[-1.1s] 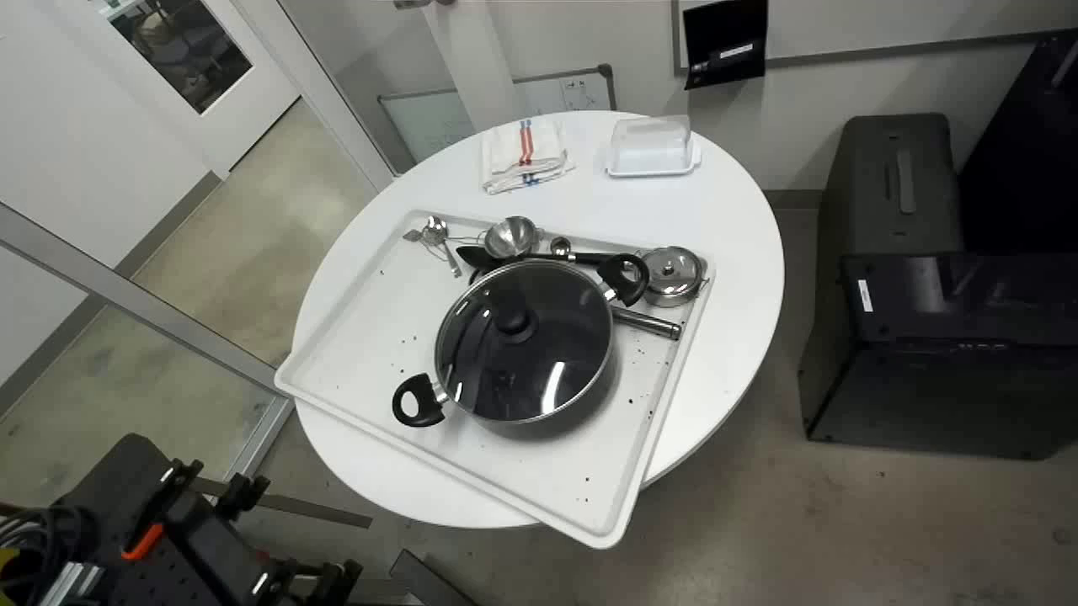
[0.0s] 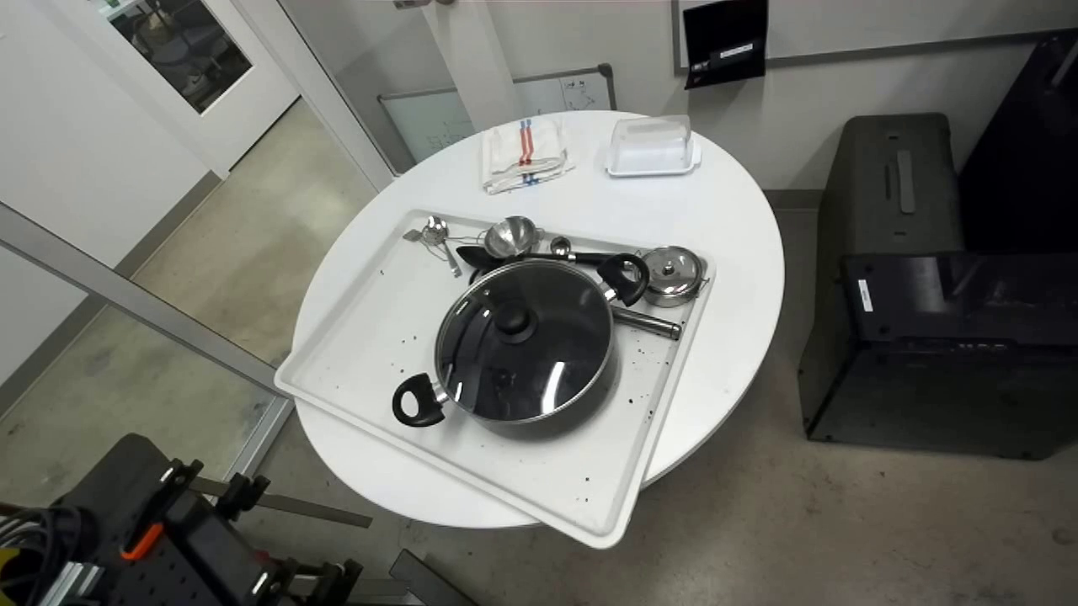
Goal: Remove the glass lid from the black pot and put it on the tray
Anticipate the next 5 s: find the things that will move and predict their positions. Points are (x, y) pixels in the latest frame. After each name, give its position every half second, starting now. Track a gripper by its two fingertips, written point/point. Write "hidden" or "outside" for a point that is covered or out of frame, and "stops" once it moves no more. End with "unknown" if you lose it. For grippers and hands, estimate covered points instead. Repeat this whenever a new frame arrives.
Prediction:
gripper: outside (105, 98)/(90, 64) (243, 156)/(236, 116) (336, 218)/(341, 164) (402, 246)/(416, 188) (448, 277)/(469, 221) (479, 315)/(508, 259) (487, 341)/(517, 289) (499, 347)/(531, 296) (507, 346)/(531, 307) (517, 330)/(533, 303)

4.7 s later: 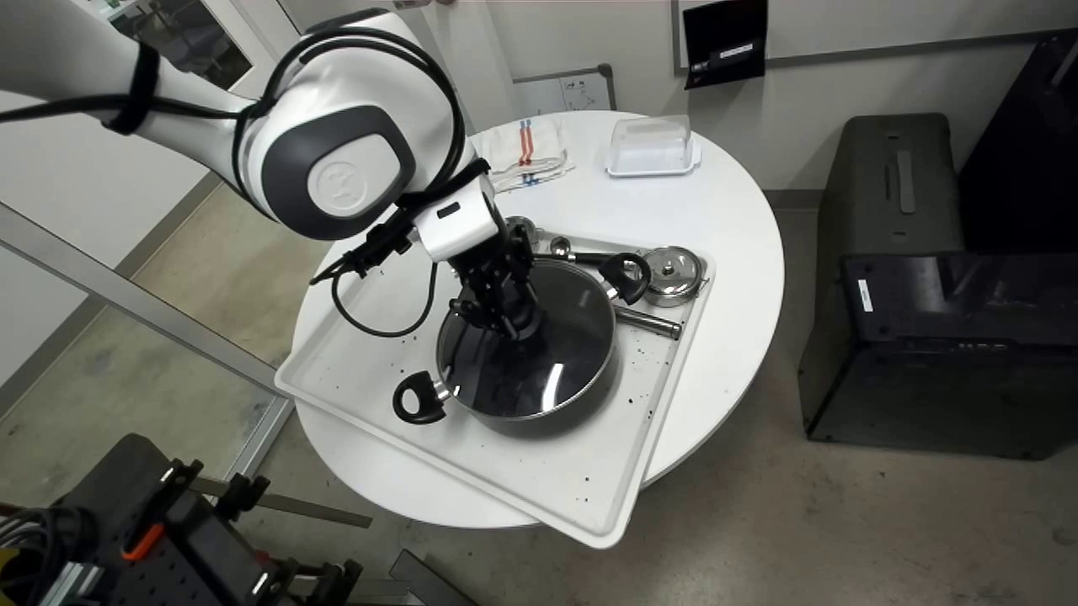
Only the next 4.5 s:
glass lid with black knob: (526, 337) (505, 316) (485, 295) (459, 278) (413, 280) (376, 285) (379, 307) (383, 328) (393, 339) (409, 341)
gripper: (514, 337)/(532, 306) (516, 327)/(532, 300) (493, 296)/(507, 269) (449, 269)/(458, 243) (400, 266)/(401, 246) (359, 272)/(356, 257) (341, 299)/(335, 286) (365, 319)/(354, 307) (398, 327)/(385, 317) (413, 329)/(398, 319)

